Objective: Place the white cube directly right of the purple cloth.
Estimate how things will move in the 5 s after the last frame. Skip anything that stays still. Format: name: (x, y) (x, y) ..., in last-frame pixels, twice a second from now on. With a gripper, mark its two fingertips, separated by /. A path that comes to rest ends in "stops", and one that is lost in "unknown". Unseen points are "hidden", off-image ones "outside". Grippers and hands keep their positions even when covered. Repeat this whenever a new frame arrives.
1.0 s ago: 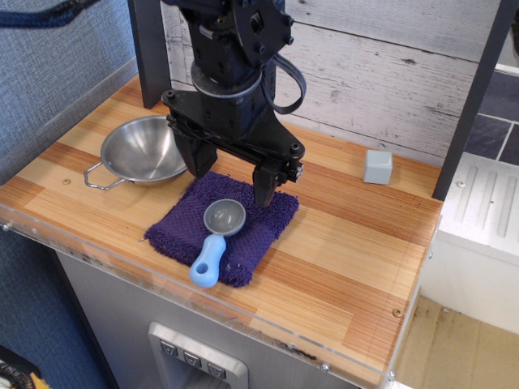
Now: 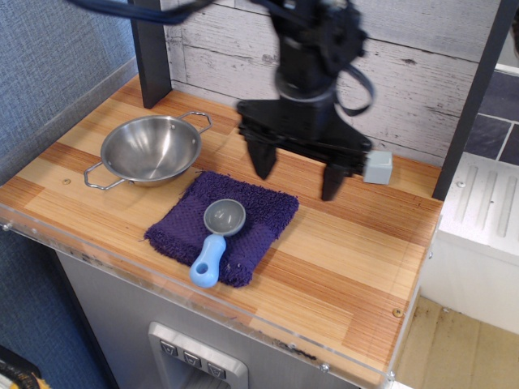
white cube: (378, 167) (378, 167) (377, 167) (375, 166) (375, 166) (377, 167) (371, 173) (362, 171) (338, 205) (327, 236) (321, 265)
black robot gripper: (263, 178)/(327, 200) (310, 177)/(370, 197) (330, 175)/(387, 193) (333, 173)/(387, 190) (337, 173)/(389, 190) (353, 177)/(389, 190) (348, 182)/(384, 195) (338, 183)/(375, 197) (314, 218)/(353, 235) (300, 247)/(339, 267) (294, 274)/(333, 296)

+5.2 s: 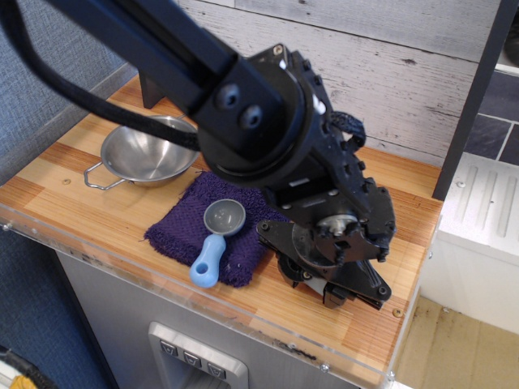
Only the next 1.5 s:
black robot gripper: (292, 285)/(331, 307) (279, 287)/(329, 312) (282, 263)/(342, 293) (286, 238)/(355, 274)

